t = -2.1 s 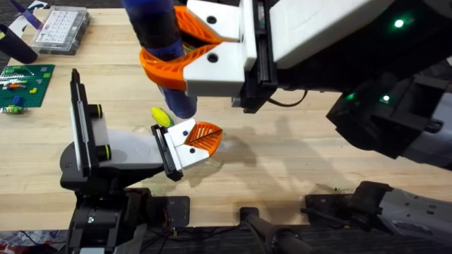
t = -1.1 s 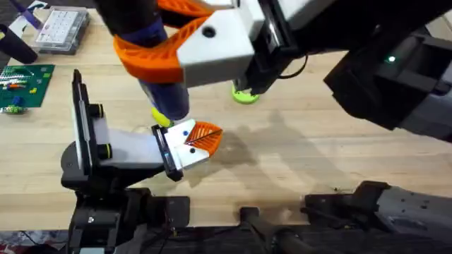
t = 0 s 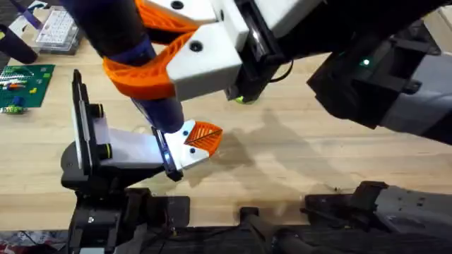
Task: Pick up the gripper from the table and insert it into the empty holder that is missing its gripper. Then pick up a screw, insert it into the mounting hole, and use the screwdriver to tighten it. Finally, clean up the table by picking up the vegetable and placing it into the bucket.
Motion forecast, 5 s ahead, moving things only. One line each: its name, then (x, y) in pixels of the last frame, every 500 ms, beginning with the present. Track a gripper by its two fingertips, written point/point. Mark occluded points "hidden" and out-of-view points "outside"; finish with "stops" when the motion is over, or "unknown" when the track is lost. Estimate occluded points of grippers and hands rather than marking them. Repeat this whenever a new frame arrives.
blue electric screwdriver: (129, 48) (129, 48) (132, 53) (136, 55) (141, 60) (145, 67) (148, 72) stops
right gripper: (103, 60)/(109, 18) (103, 60)/(109, 18) (109, 67)/(115, 26) (118, 70)/(122, 30) (126, 75)/(129, 37) (133, 83)/(135, 46) (137, 87)/(139, 52) stops

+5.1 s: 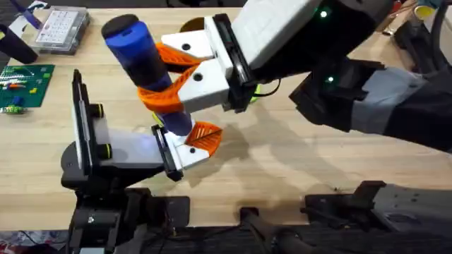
blue electric screwdriver: (149, 74) (149, 74) (148, 71) (175, 25) (251, 30) (286, 39) (314, 50) (306, 73) (304, 77) stops
left gripper: (222, 128)/(222, 131) (222, 128)/(222, 131) (222, 128)/(222, 131) (222, 128)/(222, 130) (222, 128)/(222, 130) (221, 126)/(221, 128) (219, 124)/(220, 126) (218, 123)/(219, 125) (213, 113)/(223, 130) (207, 102)/(229, 137) (186, 77)/(220, 103)
right gripper: (138, 90)/(140, 54) (138, 89)/(140, 54) (136, 85)/(138, 51) (144, 6)/(153, 0) (223, 28)/(236, 11) (261, 43)/(274, 21) (292, 56)/(304, 34) (289, 80)/(296, 64) (289, 84)/(296, 66) (290, 82)/(298, 61) (302, 40)/(314, 14)

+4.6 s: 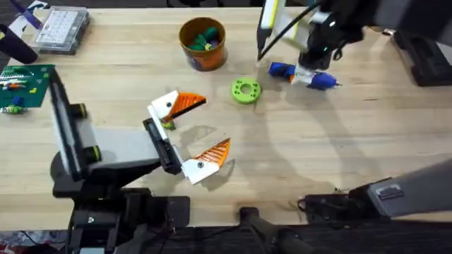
left gripper: (206, 99)/(230, 138) (181, 71)/(217, 94) (146, 78)/(192, 88) (127, 94)/(175, 92) (137, 124)/(170, 106) (152, 135)/(179, 111) (155, 135)/(181, 112) (156, 134)/(181, 112) (153, 128)/(181, 105) (147, 117)/(178, 97) (139, 104)/(173, 90)
right gripper: (290, 82)/(299, 60) (305, 29)/(318, 3) (312, 55)/(324, 29) (311, 58)/(323, 32) (308, 58)/(321, 32) (307, 59)/(320, 32) (307, 59)/(320, 32) (307, 59)/(320, 33) (314, 68)/(331, 44) (321, 74)/(346, 56) (327, 75)/(361, 66)

